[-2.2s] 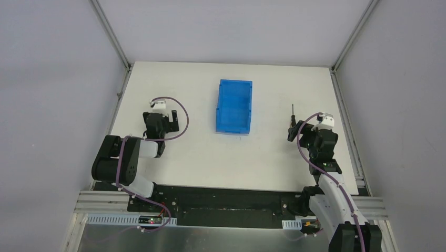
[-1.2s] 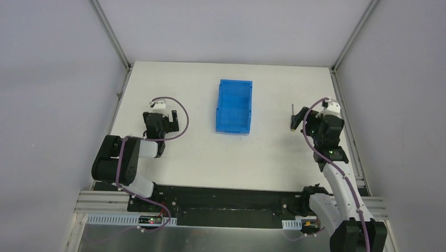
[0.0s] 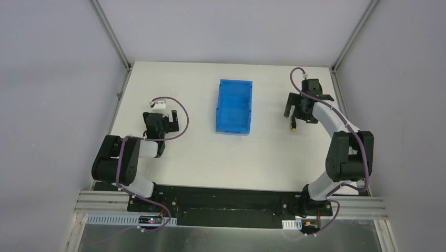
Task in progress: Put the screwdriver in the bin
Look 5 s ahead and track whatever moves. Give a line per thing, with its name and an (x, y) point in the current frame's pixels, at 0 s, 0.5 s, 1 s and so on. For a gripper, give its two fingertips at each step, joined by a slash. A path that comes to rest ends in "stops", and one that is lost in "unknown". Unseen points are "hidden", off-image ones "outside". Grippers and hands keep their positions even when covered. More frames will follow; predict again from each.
black and yellow screwdriver: (293, 119) (293, 119) (293, 118) (292, 117) (293, 111) (289, 104) (281, 98) (267, 95) (254, 94) (241, 94) (235, 98)
right gripper: (286, 116)/(304, 121) (283, 122)/(302, 126) (285, 125)/(298, 127) (289, 124)/(294, 126) (290, 119)/(296, 121) (286, 112)/(292, 114) (278, 107)/(284, 109) (263, 104)/(270, 105) (251, 103)/(258, 104) (238, 104)/(245, 105) (231, 107)/(238, 108)

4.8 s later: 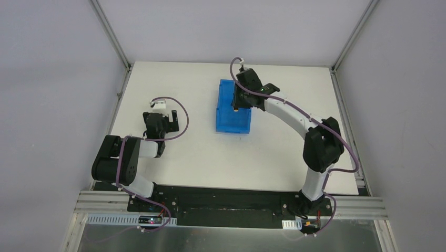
black and yellow screwdriver: (236, 96) (234, 101) (233, 107) (232, 111) stops
right gripper: (232, 105)/(239, 107) (230, 110)/(237, 111) (228, 115)/(235, 116) (228, 118)/(235, 120) (227, 119)/(238, 120) (224, 117)/(241, 119) (224, 111)/(243, 113) (224, 103)/(243, 105) (239, 97)/(257, 100) (273, 100)/(289, 104) (292, 112)/(307, 116)

